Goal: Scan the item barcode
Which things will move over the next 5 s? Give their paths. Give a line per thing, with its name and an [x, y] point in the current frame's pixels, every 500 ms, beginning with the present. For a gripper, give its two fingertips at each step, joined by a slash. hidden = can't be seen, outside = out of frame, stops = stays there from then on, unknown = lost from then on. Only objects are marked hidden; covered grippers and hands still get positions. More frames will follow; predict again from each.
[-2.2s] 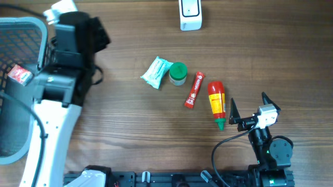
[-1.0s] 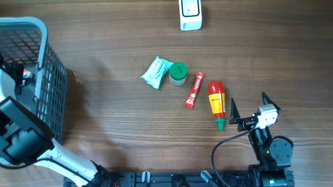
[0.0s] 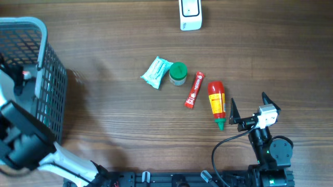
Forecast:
small pink tissue pack: [21, 75] [12, 44] [131, 51] [160, 86] [172, 98] [173, 96] stops
robot's left gripper: [18, 82]/[18, 82] [8, 56]/[8, 55] [128, 59]/[128, 58] [165, 96]/[165, 96] [164, 95]/[176, 92] [133, 70]/[150, 63] [19, 68]/[31, 43] outside [3, 76]/outside [30, 92]/outside [24, 85]/outside

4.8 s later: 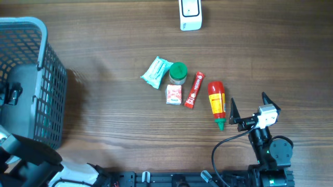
green and white 3M glove packet: hidden hidden hidden hidden [39, 104] [40, 104] [41, 105] [22, 97] [6, 83] [22, 59] [77, 40]
robot's left gripper: [22, 90]/outside [20, 75]/outside [39, 91]/[23, 87] [53, 96]/[40, 92] [45, 107]/[32, 103] [35, 117]/[13, 111] [34, 118]/[34, 118] [17, 108]/[16, 108] outside outside [62, 55]/[61, 55]

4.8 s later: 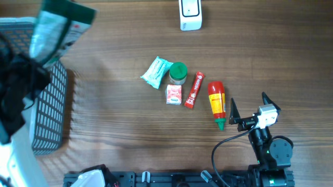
green and white 3M glove packet: [56, 37] [109, 44] [124, 63] [129, 89] [132, 102] stops
robot's left gripper: [32, 62]/[32, 61] [94, 51]/[94, 51] [115, 59]/[115, 58] [125, 84]/[125, 83] [120, 95]/[115, 74] [90, 11]/outside outside outside outside/[30, 64] outside/[19, 84] outside/[18, 85]
robot's right gripper: [232, 99]/[261, 93] [232, 99]/[261, 93] [232, 99]/[261, 93] [232, 99]/[261, 93] [232, 99]/[261, 93] [232, 99]/[261, 93] [226, 101]/[250, 94] [224, 91]/[246, 87] [221, 68]/[242, 67] [187, 73]/[204, 76] [181, 83]/[194, 88]

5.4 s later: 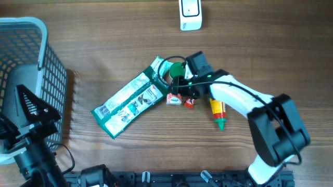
small pink tissue pack: [174, 95] [174, 97] [181, 97] [194, 90] [194, 89] [193, 89] [203, 82] [218, 79] [232, 76] [236, 76] [236, 76]
green and white 3M glove packet: [132, 102] [135, 108] [146, 114] [180, 130] [180, 130] [180, 130] [183, 127] stops
robot's right gripper: [169, 89]/[180, 92] [175, 94]/[182, 95] [185, 94]/[186, 94] [186, 86]/[197, 87] [194, 83]/[207, 86] [195, 86]/[198, 87] [208, 79]/[208, 79] [212, 70]/[212, 70] [238, 74]/[238, 77] [242, 64]/[241, 76] [236, 53]/[254, 58]

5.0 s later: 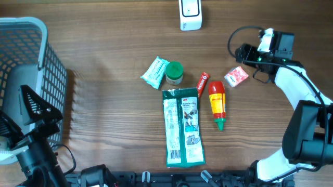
small pink tissue pack: [236, 76] [236, 77] [235, 77] [231, 72] [216, 82] [201, 102] [194, 100] [194, 53] [196, 11] [194, 2] [191, 2]
robot's left gripper: outside/[23, 85] outside/[23, 85] outside/[23, 85] outside/[26, 85] [7, 103]/[36, 84] [16, 99]/[46, 84] [23, 97]/[53, 84] [21, 100]/[50, 84] [34, 116]/[62, 96] [42, 126]/[70, 107] [42, 126]/[70, 107]
robot's right gripper: [236, 53]/[254, 58] [233, 69]/[245, 67] [236, 72]/[239, 72] [234, 66]/[235, 66] [223, 85]/[223, 85] [205, 104]/[206, 104] [201, 102]/[202, 102] [203, 44]/[203, 44] [207, 9]/[207, 9] outside outside

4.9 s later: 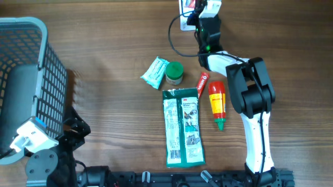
green and white 3M glove packet: [184, 128] [184, 128] [184, 128] [184, 128] [184, 128] [184, 128] [182, 129] [178, 130] [176, 130] [174, 123] [173, 117]
robot's left gripper: [42, 126]/[70, 107] [42, 126]/[70, 107] [42, 126]/[70, 107] [42, 126]/[70, 107] [42, 126]/[70, 107] [42, 126]/[70, 107] [42, 126]/[70, 107] [42, 126]/[70, 107] [42, 126]/[70, 107] [42, 126]/[70, 107] [47, 120]/[74, 103]
robot's right gripper: outside outside [323, 22]/[323, 22] outside outside [242, 62]/[261, 77] [182, 107]/[205, 110] [181, 122]/[201, 123] [188, 128]/[188, 128] [186, 114]/[186, 114] [183, 114]/[184, 114]

